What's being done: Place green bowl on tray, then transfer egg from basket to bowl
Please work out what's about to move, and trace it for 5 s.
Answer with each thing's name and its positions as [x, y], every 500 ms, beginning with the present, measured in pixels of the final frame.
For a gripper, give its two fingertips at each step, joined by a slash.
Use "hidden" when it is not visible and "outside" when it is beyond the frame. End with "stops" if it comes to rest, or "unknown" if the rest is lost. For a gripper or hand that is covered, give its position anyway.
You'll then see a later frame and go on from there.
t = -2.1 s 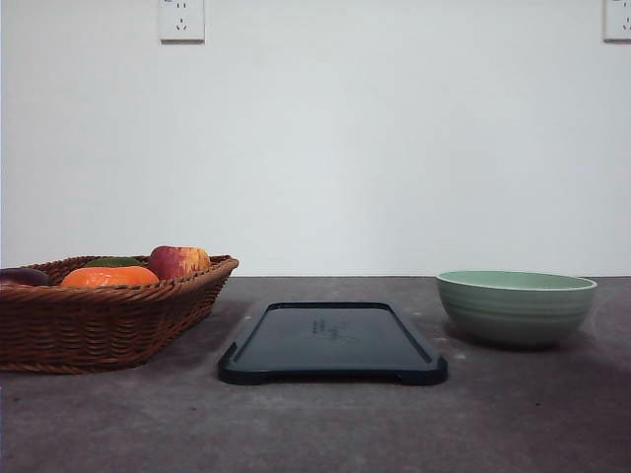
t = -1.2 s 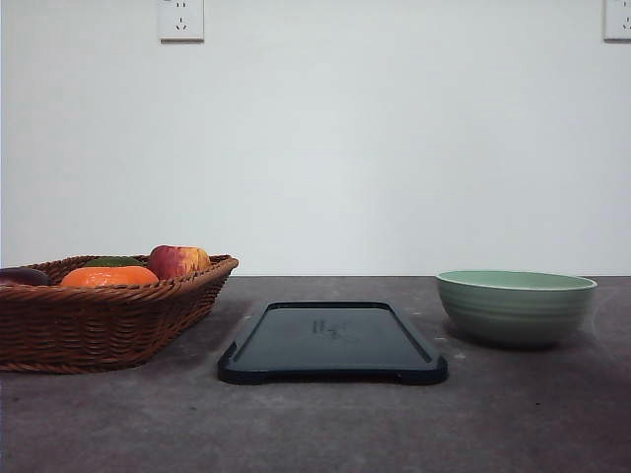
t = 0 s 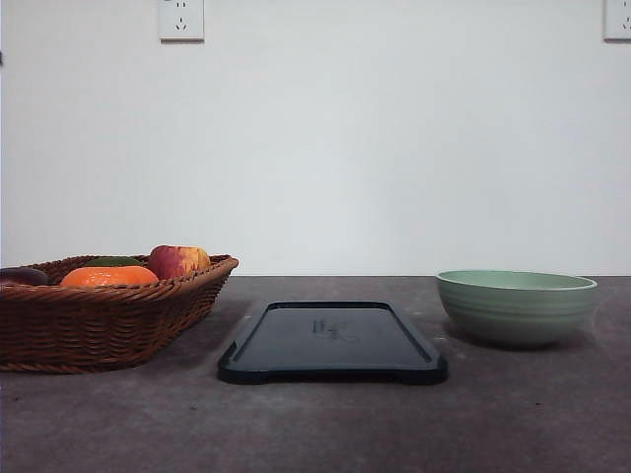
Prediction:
green bowl: [517, 306] [517, 306] [517, 306] [517, 306] [517, 306] [503, 275] [478, 217] [369, 227] [325, 264] [325, 282] [325, 300]
robot's left gripper: outside [55, 132]/[55, 132] [37, 143]/[76, 127] [37, 143]/[76, 127] [37, 143]/[76, 127] [37, 143]/[76, 127] [37, 143]/[76, 127] [37, 143]/[76, 127] [37, 143]/[76, 127] [37, 143]/[76, 127] [31, 150]/[71, 134]
robot's right gripper: outside [626, 184]/[627, 184] [612, 183]/outside [601, 162]/outside [567, 246]/[596, 253] [587, 312]/[587, 312] [563, 232]/[563, 232] [403, 199]/[403, 199] [375, 275]/[375, 275] [365, 286]/[385, 290] [333, 193]/[351, 197]

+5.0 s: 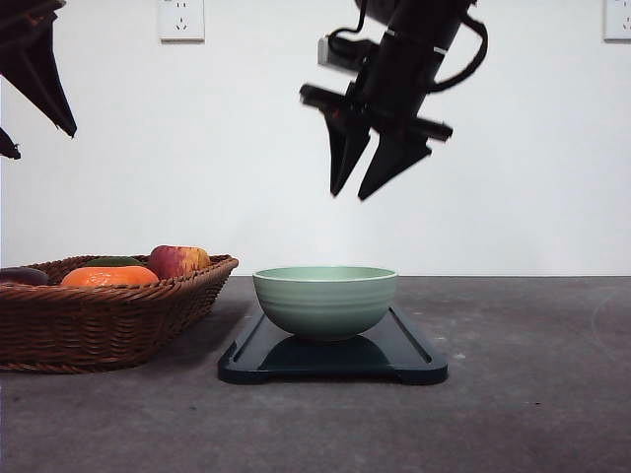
brown egg: hidden hidden hidden hidden hidden hidden hidden hidden hidden [157, 199] [295, 190]
robot's left gripper: [31, 150]/[71, 134] [13, 168]/[56, 152] [8, 174]/[52, 157] [69, 158]/[109, 141] [101, 253]/[141, 245] [110, 306]/[149, 298] [113, 308]/[152, 300] [118, 313]/[142, 309] [116, 313]/[138, 309] [155, 212]/[175, 205] [300, 191]/[318, 183]
robot's right gripper: [332, 196]/[350, 200] [388, 198]/[408, 202] [502, 218]/[525, 222] [519, 208]/[541, 211] [518, 207]/[540, 210] [515, 204]/[538, 207] stops

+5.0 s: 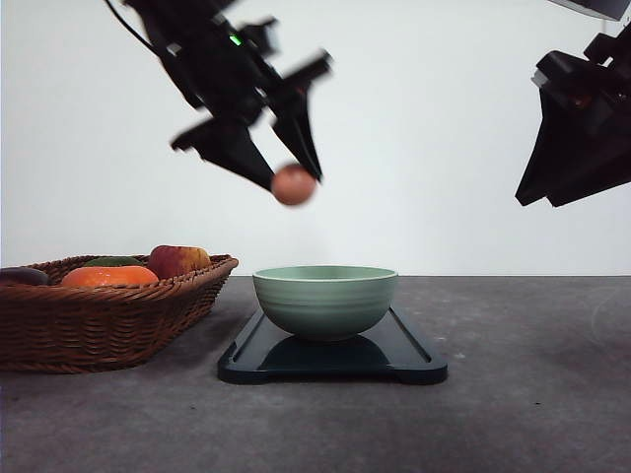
brown egg: [293, 184] [329, 268] [327, 287] hidden hidden hidden hidden hidden hidden hidden hidden
robot's left gripper: [300, 191]/[318, 183] [338, 273]/[357, 271] [334, 311]/[355, 310] [321, 310]/[357, 309] [316, 225]/[351, 220] [221, 117]/[254, 108] [99, 157]/[137, 149] [2, 187]/[44, 177] [16, 175]/[16, 175] [16, 174]/[16, 174] outside
robot's right gripper: [514, 201]/[536, 204] [513, 201]/[536, 204] [513, 201]/[535, 204] [513, 201]/[535, 204] [513, 201]/[535, 204] [513, 201]/[535, 204] [513, 201]/[535, 204] [513, 201]/[535, 204] [528, 209]/[529, 209] stops

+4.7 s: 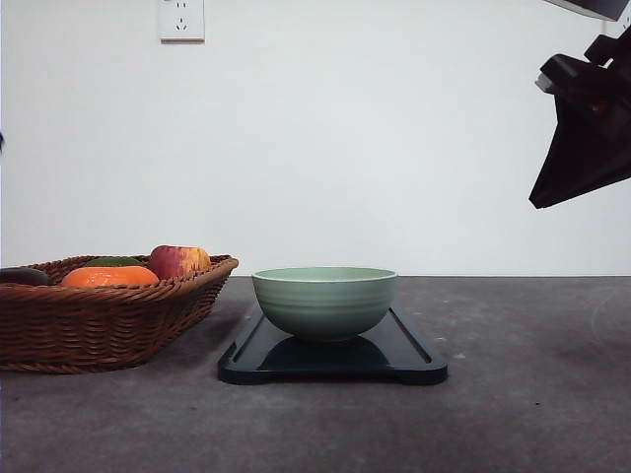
robot's left gripper: [12, 168]/[12, 168] outside outside stops
robot's right gripper: [525, 204]/[526, 205] [525, 204]/[526, 205] [524, 204]/[526, 204] [523, 203]/[525, 203] [530, 199]/[531, 199] outside outside outside outside stops

